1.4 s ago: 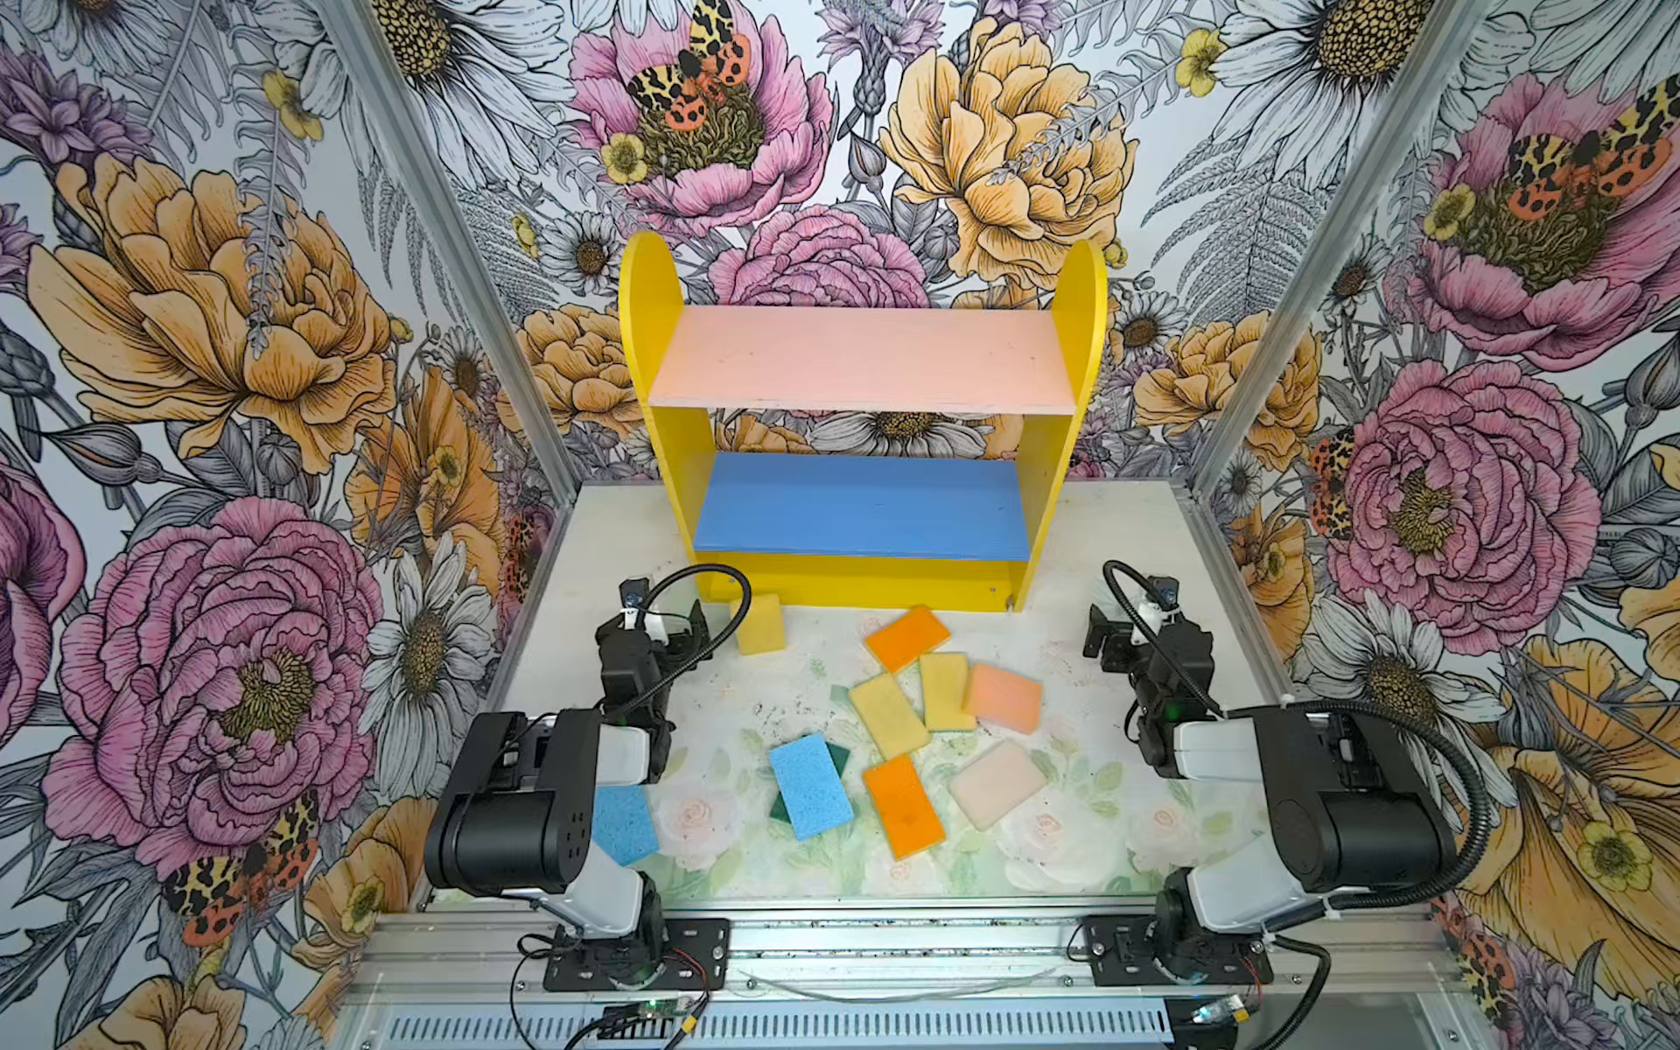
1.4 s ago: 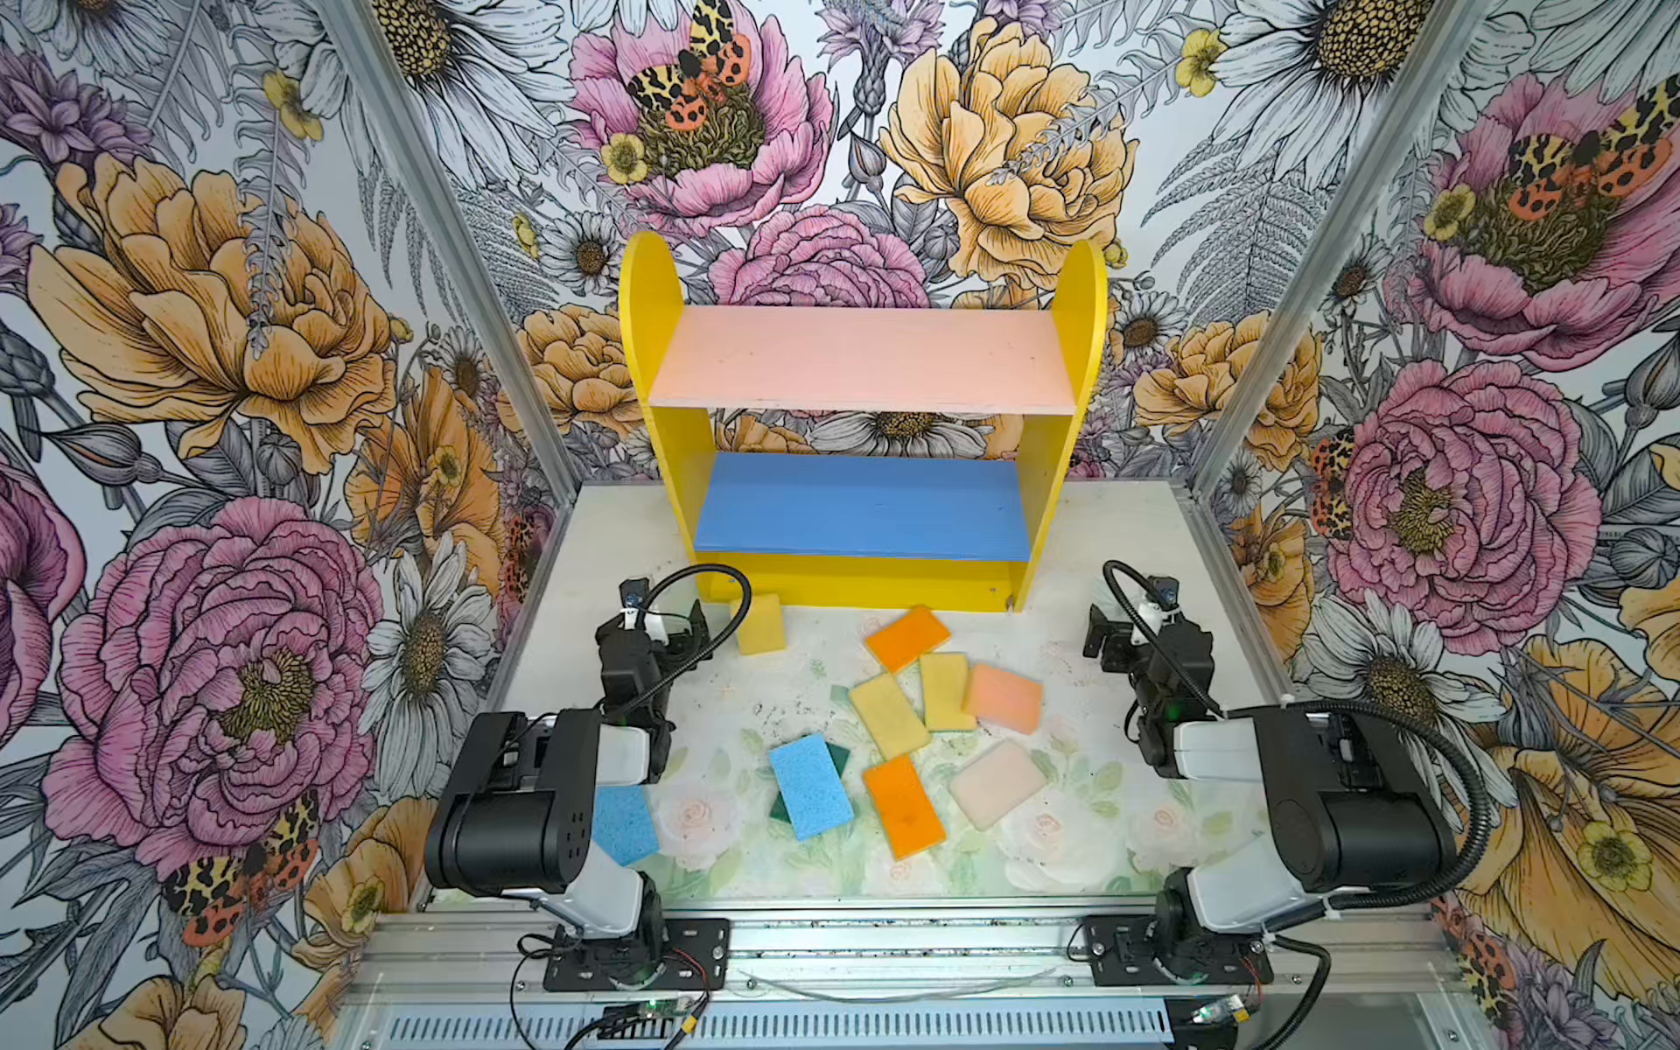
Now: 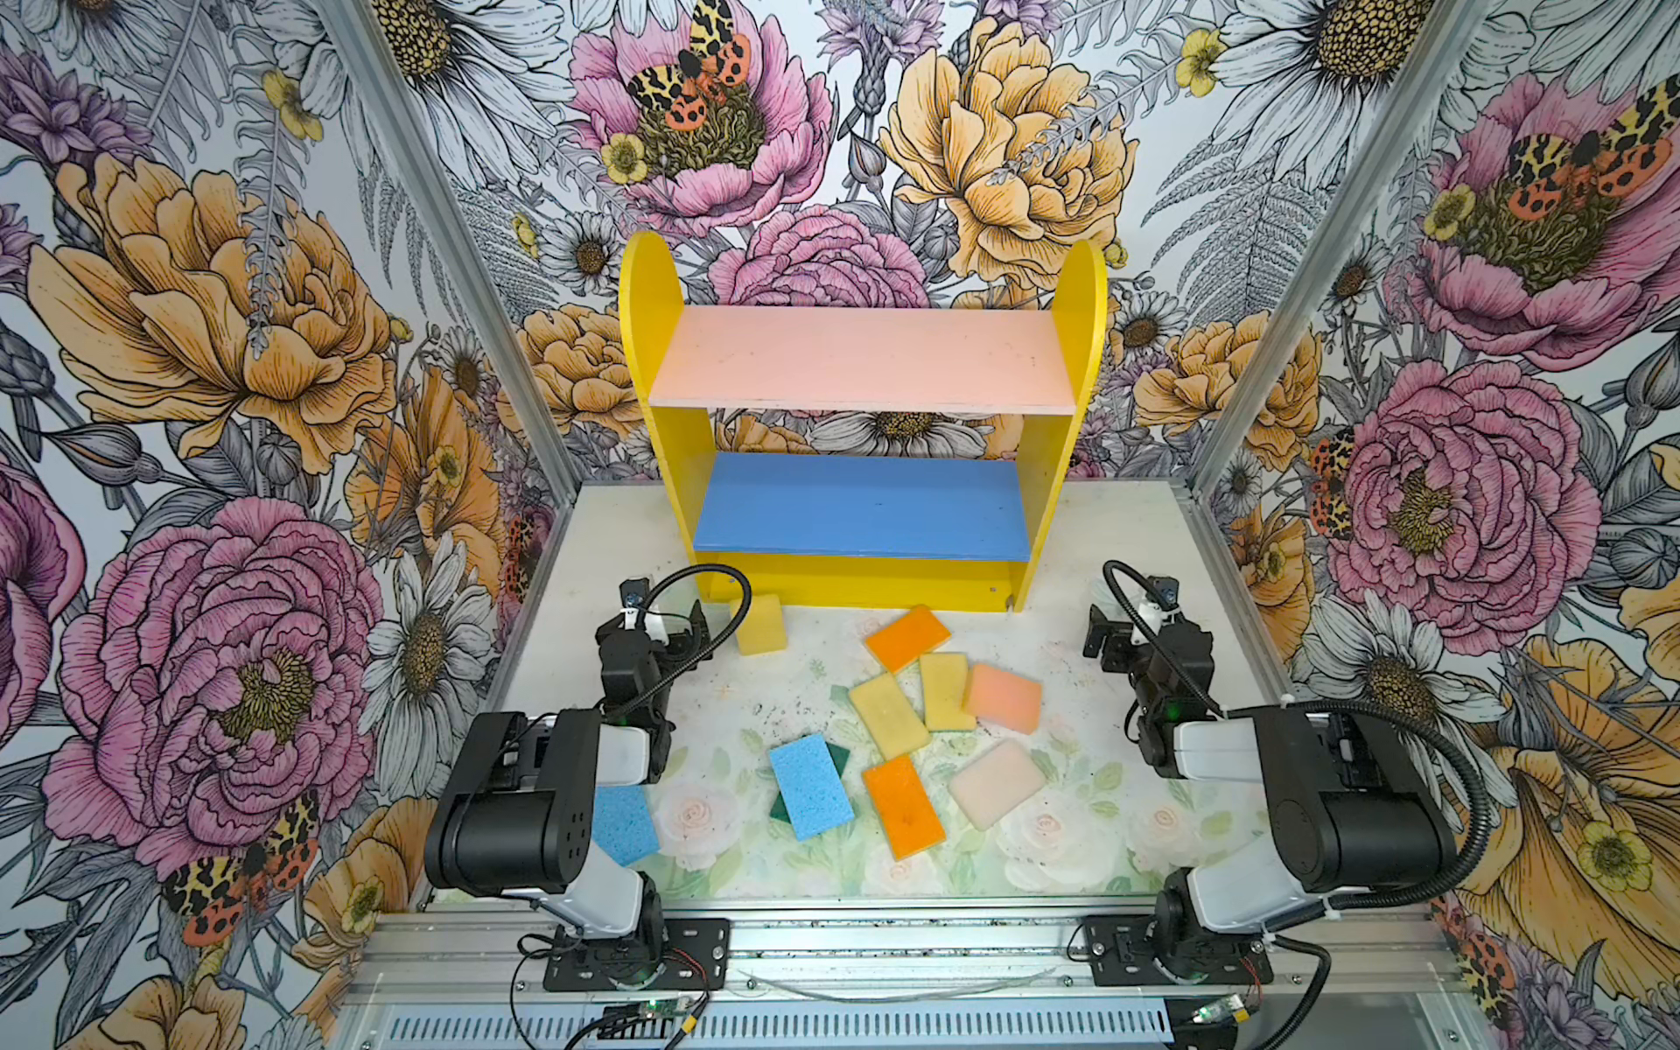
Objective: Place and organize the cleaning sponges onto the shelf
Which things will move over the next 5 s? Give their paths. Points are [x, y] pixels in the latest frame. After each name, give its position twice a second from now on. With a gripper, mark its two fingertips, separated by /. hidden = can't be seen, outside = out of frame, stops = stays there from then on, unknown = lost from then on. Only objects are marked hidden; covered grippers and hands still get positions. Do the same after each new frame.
robot's left gripper: [632, 611]/[698, 604] [630, 549]/[702, 538] [665, 558]/[736, 541] [757, 630]/[816, 619] [778, 668]/[834, 657] [776, 683]/[831, 671] [782, 689]/[836, 677] [794, 697]/[848, 688] [797, 704]/[851, 694] [810, 714]/[865, 706] [808, 719]/[862, 709]
robot's right gripper: [1094, 608]/[1159, 613] [1126, 562]/[1193, 579] [1102, 558]/[1159, 576] [1029, 629]/[1087, 638] [996, 691]/[1059, 697] [992, 696]/[1052, 706] [986, 655]/[1040, 669] [983, 665]/[1035, 678] [977, 695]/[1028, 706] [965, 713]/[1020, 696] [953, 719]/[1002, 688]

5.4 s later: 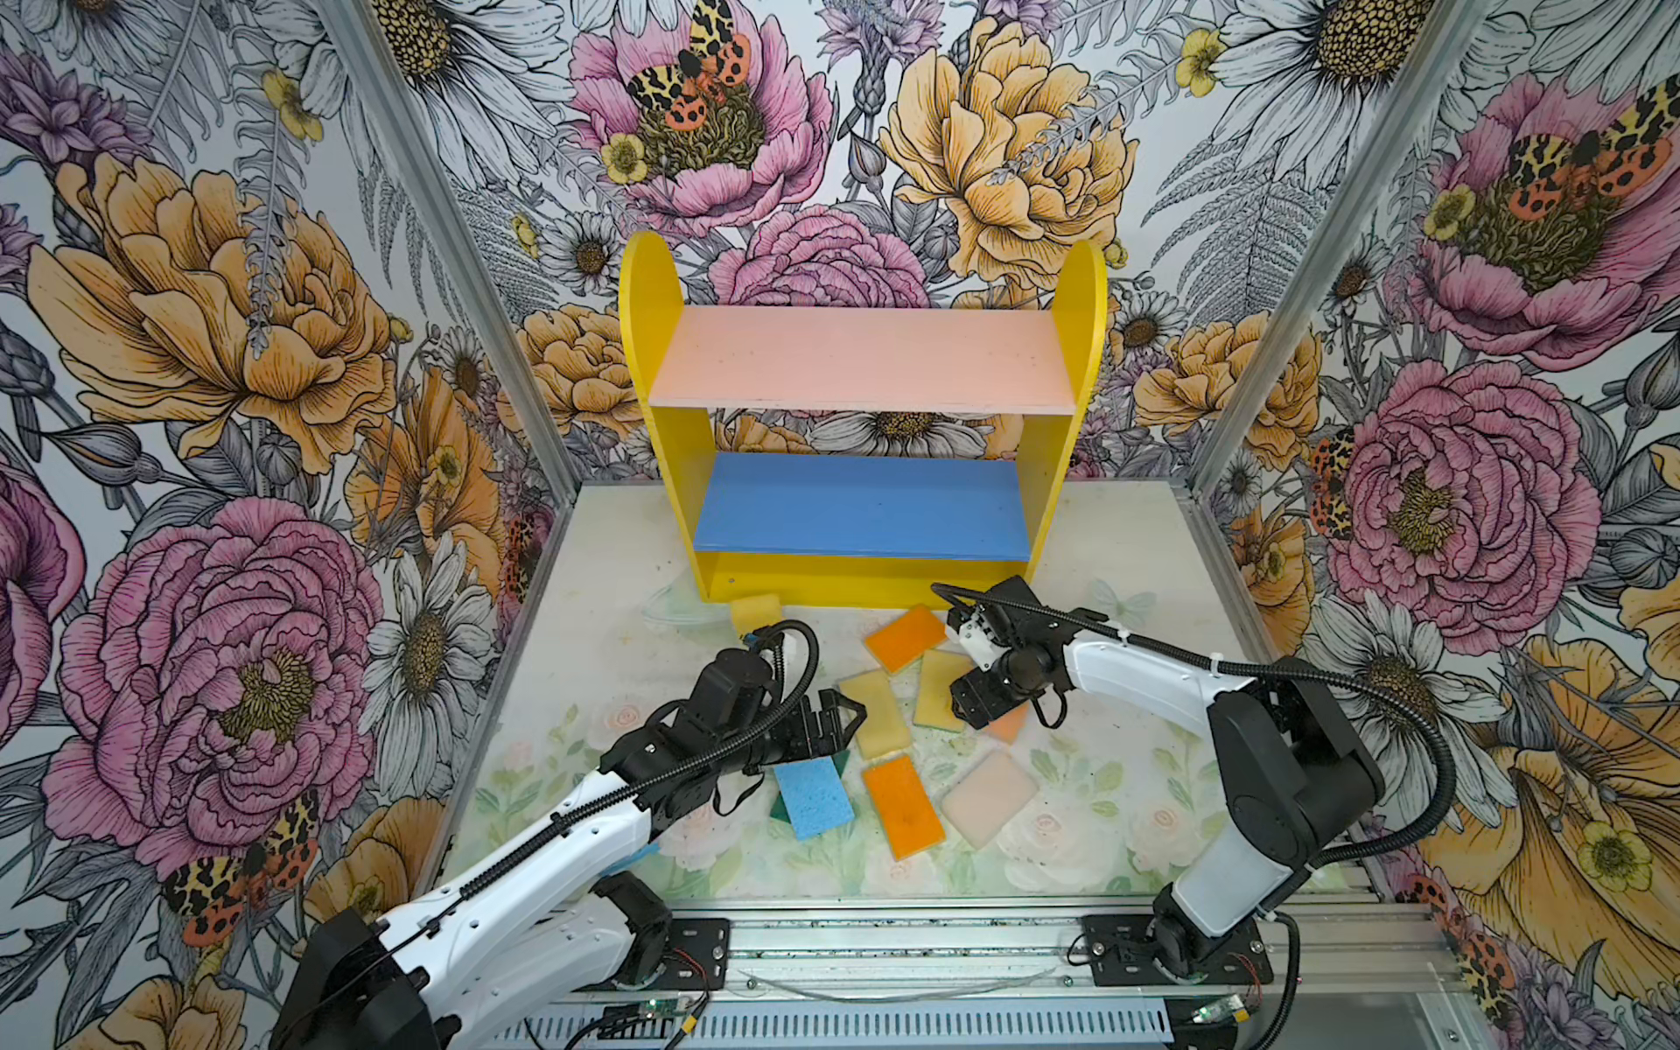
salmon pink sponge: [995, 709] [1005, 672] [973, 660] [948, 651] [948, 650] [937, 642] [886, 616] [861, 614] stops
robot's left gripper: [809, 724]/[864, 713] [819, 720]/[872, 707] [897, 707]/[946, 705] [933, 684]/[971, 683] [949, 684]/[964, 683] [946, 680]/[956, 679] [880, 652]/[887, 651] [868, 658]/[872, 657] [865, 658]/[870, 658] stops
robot's right gripper: [957, 711]/[997, 686] [965, 663]/[1005, 650] [935, 625]/[971, 635] [920, 629]/[955, 641] [915, 629]/[950, 640] [921, 617]/[965, 633] [959, 615]/[990, 632] [901, 642]/[925, 650] [887, 622]/[899, 628] [882, 634]/[893, 640] [882, 638]/[888, 641]

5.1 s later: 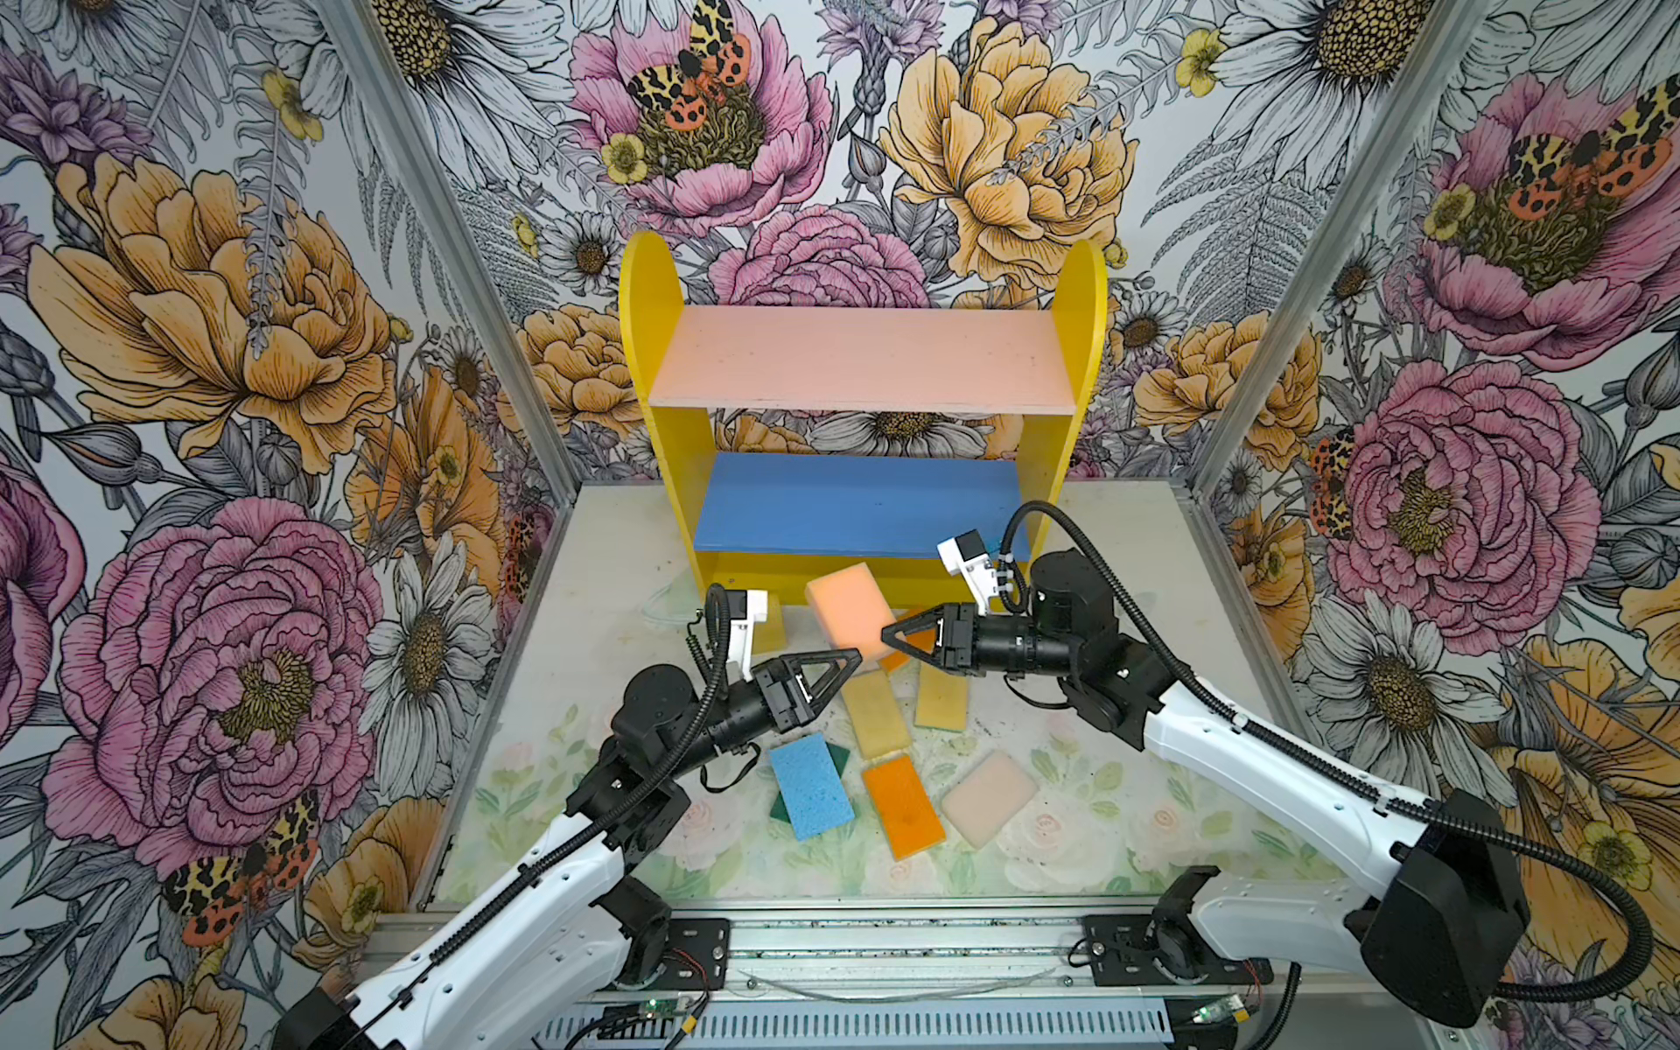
salmon pink sponge: [853, 612] [806, 551] [759, 532] [725, 533] [738, 528] [733, 508] [732, 523] [743, 526] [772, 527] stops
robot's left gripper: [841, 659]/[858, 656] [668, 709]/[703, 681] [630, 753]/[674, 714] [627, 760]/[672, 720] [624, 762]/[668, 722] [624, 762]/[669, 723] [623, 763]/[668, 724] [624, 764]/[667, 723] [647, 750]/[692, 708] [653, 739]/[697, 699] [666, 731]/[711, 691]
robot's right gripper: [881, 634]/[888, 638] [823, 568]/[834, 574] [769, 536]/[783, 545] [743, 523]/[758, 534] [762, 522]/[770, 529] [766, 510]/[776, 520] [734, 500]/[757, 522] [754, 509]/[779, 531] [780, 500]/[815, 525] stops

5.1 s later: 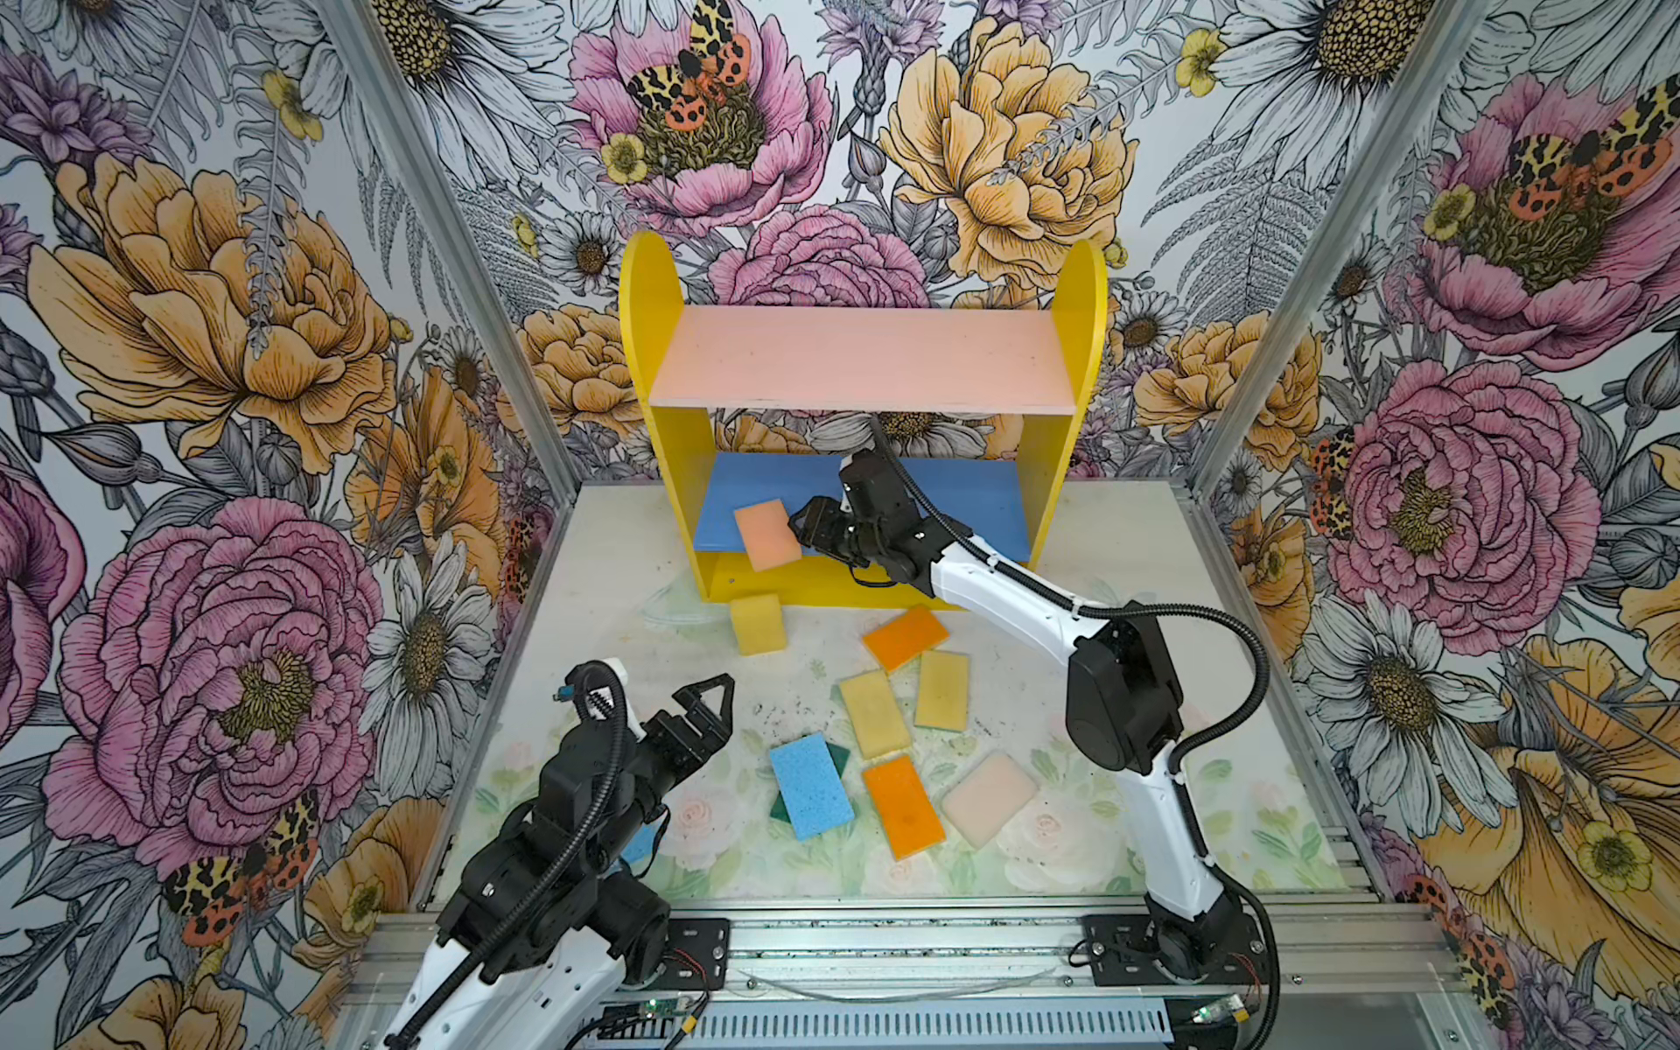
salmon pink sponge: [766, 535] [766, 535] [766, 533] [761, 530] [756, 528] [755, 527] [744, 521] [740, 517] [738, 516] [731, 514] [721, 514]
robot's left gripper: [684, 718]/[730, 679] [783, 624]/[822, 588] [800, 575]/[831, 542] [761, 559]/[791, 525] [727, 542]/[759, 508] [679, 570]/[715, 536] [659, 616]/[695, 580] [663, 627]/[700, 590] [668, 635]/[706, 598] [671, 641]/[711, 605] [670, 648]/[711, 611]
robot's right gripper: [794, 518]/[820, 530] [875, 549]/[902, 560] [901, 567]/[927, 578] [899, 577]/[924, 587] [838, 553]/[852, 558] [793, 553]/[794, 554] [757, 538]/[758, 539] [765, 545]/[765, 545] [782, 521]/[782, 521] [765, 501]/[766, 501] [742, 504]/[743, 505]

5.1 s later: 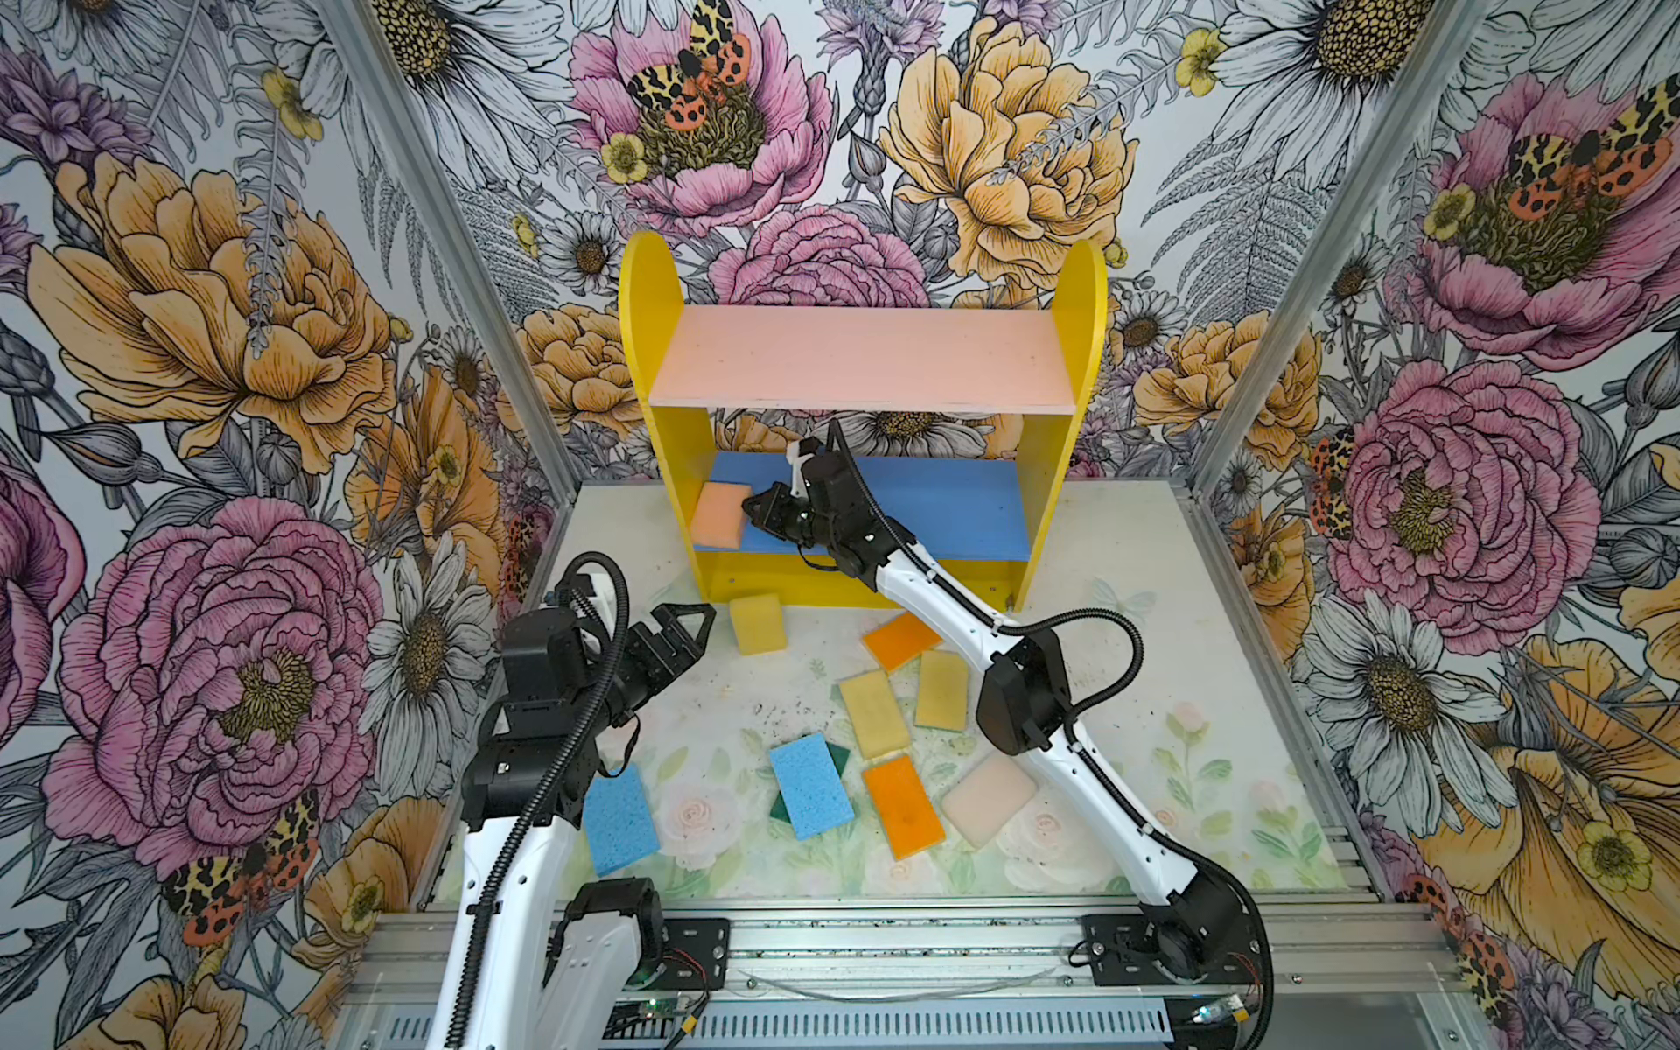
pale yellow sponge: [872, 711] [872, 711] [872, 711] [872, 711] [873, 711] [873, 705] [867, 676] [841, 683] [830, 680] [824, 674] [817, 656]
robot's left gripper: [670, 648]/[711, 611] [672, 655]/[714, 618] [720, 682]/[765, 649] [748, 736]/[791, 702] [756, 730]/[798, 697] [756, 726]/[797, 693] [777, 709]/[814, 677] [816, 693]/[840, 673] [825, 670]/[828, 668] [816, 660]/[819, 658] [805, 661]/[812, 654]
robot's right gripper: [742, 504]/[743, 505] [749, 493]/[768, 499] [824, 621]/[858, 621] [851, 742]/[890, 736] [880, 725]/[915, 721] [884, 723]/[895, 722] [883, 691]/[884, 691] [859, 697]/[860, 697] [845, 698]/[873, 698] [840, 704]/[861, 705] [843, 697]/[845, 697]

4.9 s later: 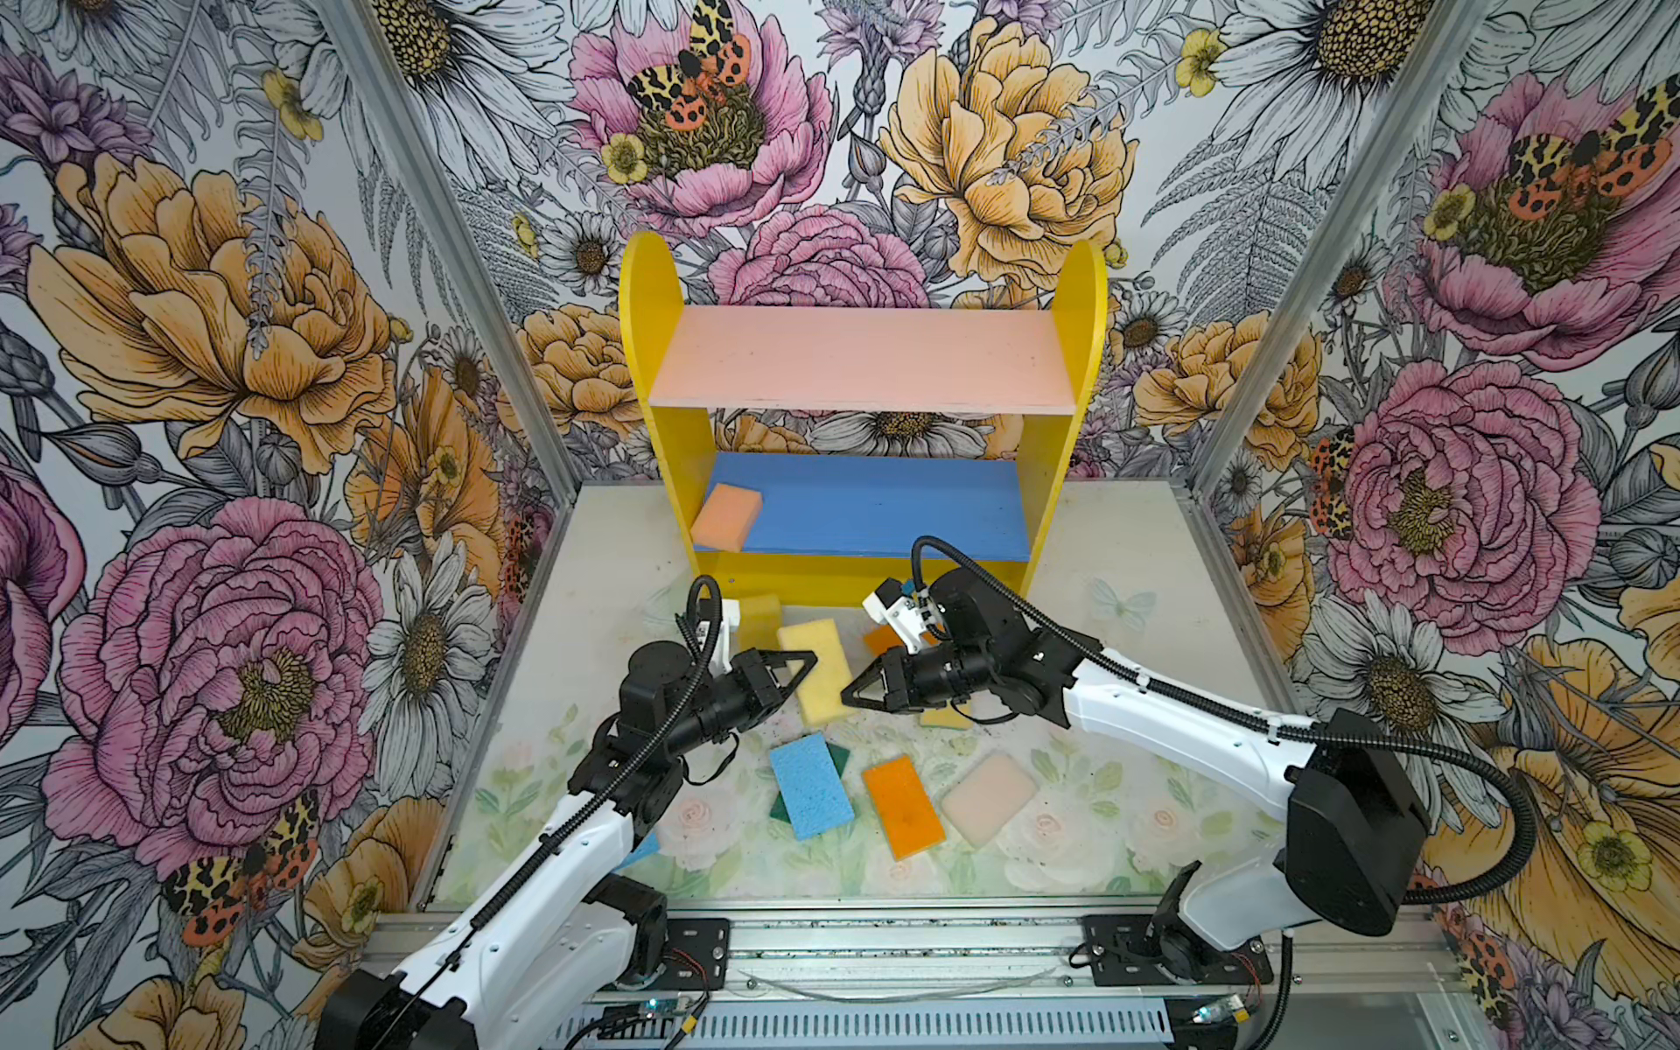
pale yellow sponge: [819, 669] [809, 605] [799, 540] [787, 513] stops
robot's left gripper: [810, 660]/[813, 657] [746, 669]/[774, 642] [676, 716]/[707, 672] [674, 721]/[708, 677] [675, 722]/[712, 679] [677, 723]/[715, 680] [683, 711]/[722, 667] [712, 701]/[750, 659] [749, 704]/[801, 672] [799, 705]/[855, 686] [798, 708]/[853, 687]
robot's right gripper: [843, 699]/[846, 699] [832, 650]/[834, 650] [813, 558]/[815, 558] [791, 531]/[794, 532] [785, 534]/[800, 542] [774, 522]/[793, 532] [777, 516]/[811, 531] [824, 559]/[864, 568] [925, 674]/[968, 678] [952, 709]/[988, 713] [955, 714]/[974, 717]

